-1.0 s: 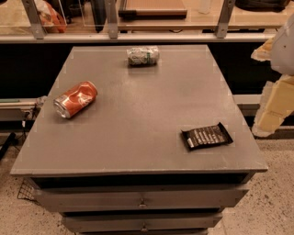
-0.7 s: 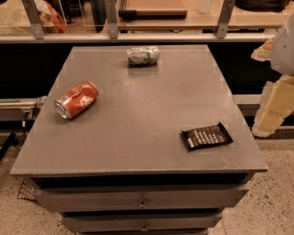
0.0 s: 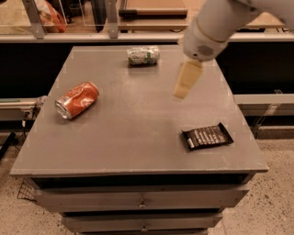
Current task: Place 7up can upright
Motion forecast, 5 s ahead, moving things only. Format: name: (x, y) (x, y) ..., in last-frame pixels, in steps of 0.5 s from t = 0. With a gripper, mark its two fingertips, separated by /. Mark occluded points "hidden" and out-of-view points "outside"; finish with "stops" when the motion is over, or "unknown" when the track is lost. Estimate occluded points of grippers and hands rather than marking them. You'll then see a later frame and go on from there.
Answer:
silver and green 7up can: (143, 56) (143, 56) (143, 56) (143, 56) (143, 56) (144, 55) (147, 55) (150, 52) (149, 45) (163, 47) (178, 49)
robot gripper with yellow fingers: (178, 97)/(179, 42) (141, 76)/(145, 36) (131, 69)/(137, 36) (127, 66)/(134, 38) (126, 71)/(132, 43) (131, 72)/(135, 47) (134, 66)/(136, 49) (136, 61)/(138, 44) (133, 53)/(137, 36) (148, 50)/(151, 35) (162, 46)/(165, 34)

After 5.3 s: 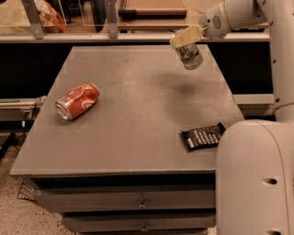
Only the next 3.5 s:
silver and green 7up can: (187, 50) (193, 52) (190, 58) (189, 61) (189, 64) (187, 66) (184, 68) (184, 68)
robot gripper with yellow fingers: (172, 44)/(175, 34) (182, 44)/(184, 34) (184, 49)/(185, 40) (183, 55)/(184, 44) (182, 62)/(183, 49) (181, 65)/(183, 51) (182, 70)/(184, 54) (196, 66)/(198, 51)

